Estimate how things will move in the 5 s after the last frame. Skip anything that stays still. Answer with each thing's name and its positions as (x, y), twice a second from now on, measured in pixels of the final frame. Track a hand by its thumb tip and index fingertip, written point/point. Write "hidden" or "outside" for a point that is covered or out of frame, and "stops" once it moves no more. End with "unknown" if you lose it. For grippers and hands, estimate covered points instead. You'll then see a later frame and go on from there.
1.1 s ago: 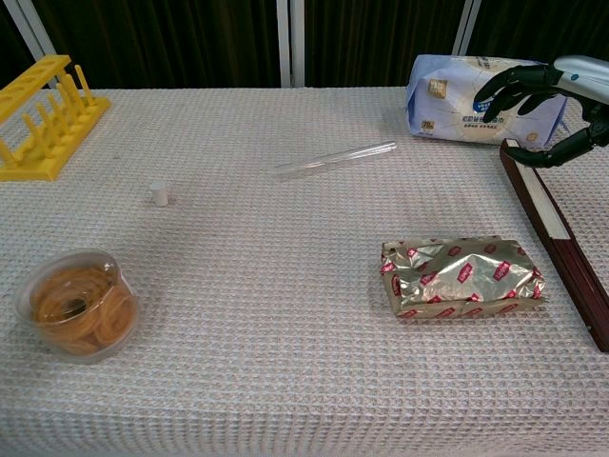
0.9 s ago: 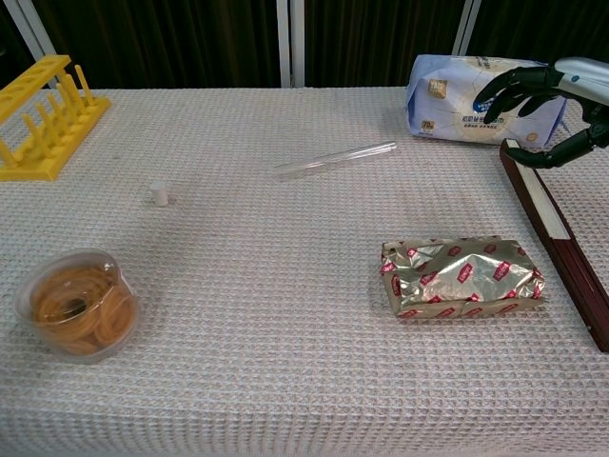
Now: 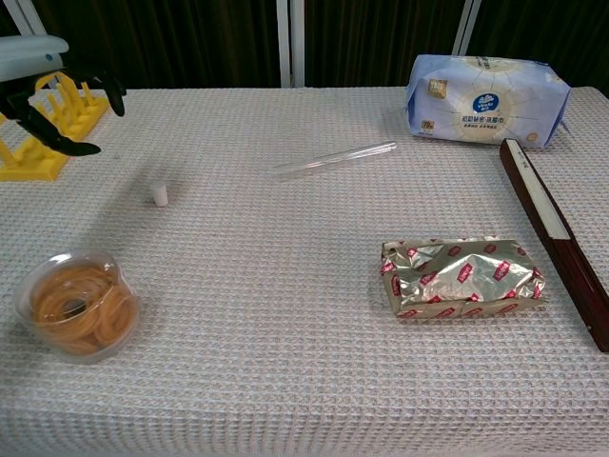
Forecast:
small white stopper: (159, 194) (159, 194) (159, 194) (160, 189) (159, 179) (138, 124) (126, 128) (118, 129) (111, 130) (106, 131) (92, 98)
clear glass test tube: (336, 160) (336, 160) (336, 160) (336, 160) (336, 160) (336, 160) (336, 160) (336, 160) (336, 161) (332, 161) (325, 137)
left robot hand: (99, 149)/(121, 114) (147, 197)/(171, 169) (158, 201)/(175, 181) (155, 190)/(166, 180) (154, 181)/(163, 169) (132, 128)/(140, 112) (120, 132)/(128, 116) (111, 133)/(119, 117) (104, 134)/(112, 118) (98, 136)/(108, 119) (84, 102)/(91, 84)
right robot hand: outside outside outside outside outside (489, 125)/(453, 80) (387, 152)/(366, 128) (354, 163)/(341, 149) (345, 166)/(337, 155) (339, 166)/(334, 157) (338, 143)/(331, 133)

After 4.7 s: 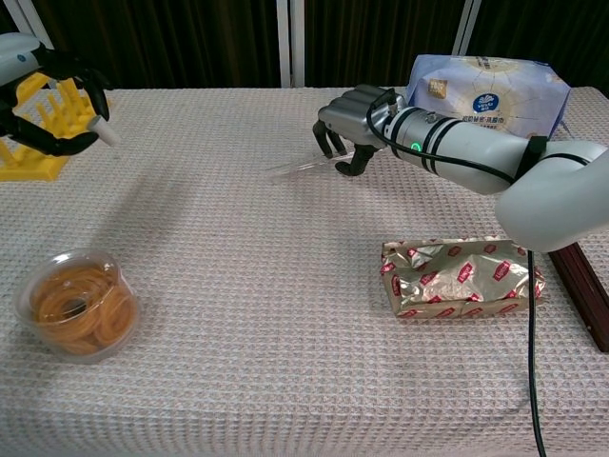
small white stopper: (104, 131) (84, 76) (146, 33) (182, 17) (192, 17) (192, 18) (188, 30) (189, 36) (207, 85) (234, 163) (237, 173)
clear glass test tube: (328, 160) (323, 121) (302, 90) (284, 84) (272, 89) (267, 89) (267, 89) (268, 91) (280, 111) (297, 151) (300, 171)
left robot hand: (96, 135)/(106, 119) (75, 80)/(81, 60) (138, 37)/(142, 18) (174, 21)/(178, 1) (184, 22)/(187, 1) (185, 23)/(187, 2) (181, 35)/(185, 12) (182, 41)/(187, 18) (167, 46)/(171, 13) (125, 51)/(122, 0) (99, 52)/(90, 0)
right robot hand: (336, 166)/(330, 157) (339, 129)/(332, 117) (316, 107)/(310, 96) (297, 105)/(292, 94) (285, 110)/(280, 98) (280, 109)/(275, 97) (277, 108)/(273, 96) (277, 108)/(273, 96) (291, 121)/(287, 109) (313, 154)/(300, 133) (313, 172)/(288, 137)

